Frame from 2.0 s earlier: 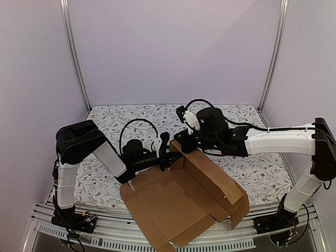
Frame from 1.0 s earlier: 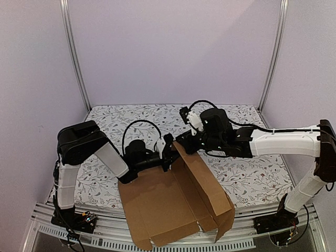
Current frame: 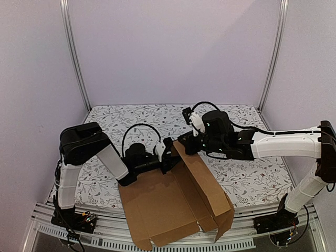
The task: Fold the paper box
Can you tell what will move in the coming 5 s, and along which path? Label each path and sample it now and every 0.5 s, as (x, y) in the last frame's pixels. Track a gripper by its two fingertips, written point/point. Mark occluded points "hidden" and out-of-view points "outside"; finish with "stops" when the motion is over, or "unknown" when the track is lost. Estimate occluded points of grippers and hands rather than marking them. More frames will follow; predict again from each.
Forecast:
brown cardboard box: (174, 197) (174, 197) (174, 197) (174, 197) (176, 195) (176, 192) (175, 180) (173, 176) (174, 173) stops
robot's left gripper: (179, 151)/(183, 157) (182, 154)/(182, 155) (179, 150)/(183, 157) (179, 146)/(183, 150) (181, 149)/(182, 149) (177, 144)/(178, 145) (160, 136)/(161, 136) (144, 138)/(145, 138) (140, 140)/(141, 140) stops
robot's right gripper: (179, 139)/(179, 139) (179, 139)/(179, 139) (179, 139)/(179, 139) (179, 139)/(179, 139) (179, 139)/(179, 139) (181, 141)/(190, 137) (206, 132)/(217, 127) (224, 133)/(225, 133) (219, 129)/(219, 129) (212, 126)/(212, 126) (204, 129)/(204, 129)

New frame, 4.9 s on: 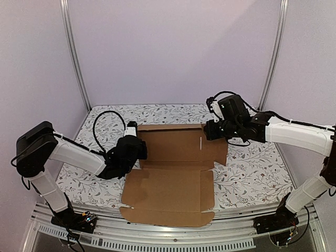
brown cardboard box: (174, 174) (180, 170) (183, 168) (183, 167) (179, 164) (178, 153) (174, 142) (172, 138) (171, 136) (173, 139) (177, 150)
robot's left gripper: (140, 141)/(140, 141) (144, 143)/(144, 143) (147, 140)/(148, 140) (146, 142)/(147, 142) (147, 143)/(148, 143) (145, 141)/(146, 141) (146, 140)/(146, 140) (147, 138)/(148, 138) stops
robot's right gripper: (206, 128)/(206, 128) (201, 126)/(201, 126) (197, 109)/(197, 109) (199, 111)/(199, 111) (208, 116)/(208, 116) (229, 120)/(229, 120) (223, 127)/(223, 127) (209, 118)/(209, 118) (202, 110)/(202, 110) (198, 115)/(198, 115) (200, 128)/(200, 128)

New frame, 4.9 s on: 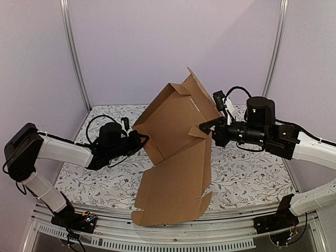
brown cardboard box: (176, 150) (180, 153) (176, 154) (173, 157) (169, 161) (164, 166) (161, 169) (158, 169) (159, 171) (163, 170) (167, 167)
robot's left gripper: (148, 138)/(148, 138) (149, 137)/(149, 136) (144, 133)/(145, 133) (138, 129)/(138, 128) (133, 127)/(133, 127) (135, 127)/(135, 127) (135, 128)/(135, 128) (131, 127)/(132, 127) (130, 132)/(130, 132) stops
robot's right gripper: (200, 127)/(200, 127) (205, 129)/(206, 129) (220, 137)/(223, 134) (230, 146)/(234, 142) (238, 138)/(243, 133) (221, 136)/(227, 130) (206, 134)/(210, 129) (191, 137)/(197, 132) (184, 139)/(193, 133) (186, 136)/(195, 131) (191, 131)/(200, 128)

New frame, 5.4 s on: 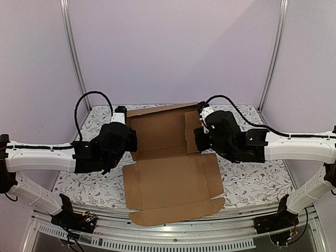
brown cardboard box: (170, 165) (170, 164) (169, 167) (169, 169) (168, 171) (166, 173) (166, 171) (166, 172) (166, 173) (165, 179) (165, 181)
robot's left gripper: (130, 130)/(131, 130) (130, 128)/(131, 128) (132, 128)/(133, 129) (132, 129)/(133, 129) (132, 129)/(132, 129) (132, 131)/(133, 131) (132, 131)/(132, 131) (131, 131)/(132, 131) (132, 134)/(132, 134) (130, 143)/(131, 143) (134, 148)/(135, 148)
robot's right gripper: (196, 130)/(203, 128) (197, 129)/(210, 126) (193, 130)/(207, 125) (193, 132)/(209, 125) (198, 130)/(214, 124) (199, 134)/(215, 127) (203, 131)/(220, 124) (218, 131)/(235, 124) (225, 140)/(237, 133) (211, 150)/(222, 143) (209, 158)/(220, 149)

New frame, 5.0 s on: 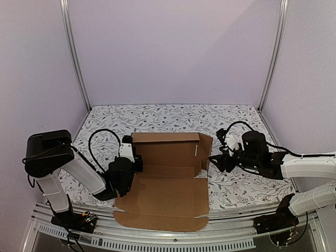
brown cardboard box: (165, 182) (167, 181) (167, 180) (170, 181) (171, 181) (171, 181) (172, 182) (172, 182) (171, 182) (169, 185) (167, 186)
robot's left gripper: (134, 148)/(135, 148) (136, 149)/(136, 149) (136, 149)/(136, 149) (137, 149)/(138, 149) (139, 149)/(139, 149) (140, 149)/(140, 149) (140, 149)/(140, 149) (141, 149)/(141, 149) (141, 147)/(142, 147) (141, 144)/(141, 144) (142, 147)/(142, 147)
robot's right gripper: (210, 158)/(220, 149) (211, 157)/(220, 148) (208, 155)/(217, 146) (208, 158)/(213, 153) (208, 162)/(213, 158) (212, 163)/(221, 156) (211, 159)/(220, 150) (211, 160)/(220, 151) (224, 153)/(235, 145) (225, 151)/(235, 144) (213, 154)/(221, 148)

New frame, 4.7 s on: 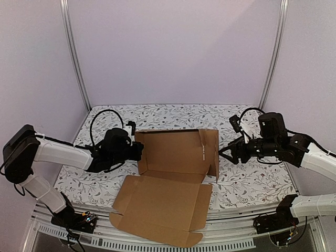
brown cardboard box: (168, 186) (167, 186) (165, 185) (169, 186) (173, 188) (176, 189) (179, 190) (179, 190) (181, 189) stops
robot's left gripper: (142, 146)/(142, 146) (141, 146)/(142, 146) (139, 146)/(140, 146) (138, 149)/(139, 149) (143, 153)/(143, 153) (143, 156)/(144, 156) (143, 158)/(144, 158) stops
robot's right gripper: (220, 152)/(228, 145) (208, 153)/(214, 147) (195, 155)/(203, 148) (195, 154)/(206, 147) (198, 154)/(208, 148) (200, 155)/(208, 151) (205, 151)/(206, 151) (201, 155)/(207, 154) (206, 163)/(207, 162) (205, 162)/(208, 161) (203, 159)/(207, 157)

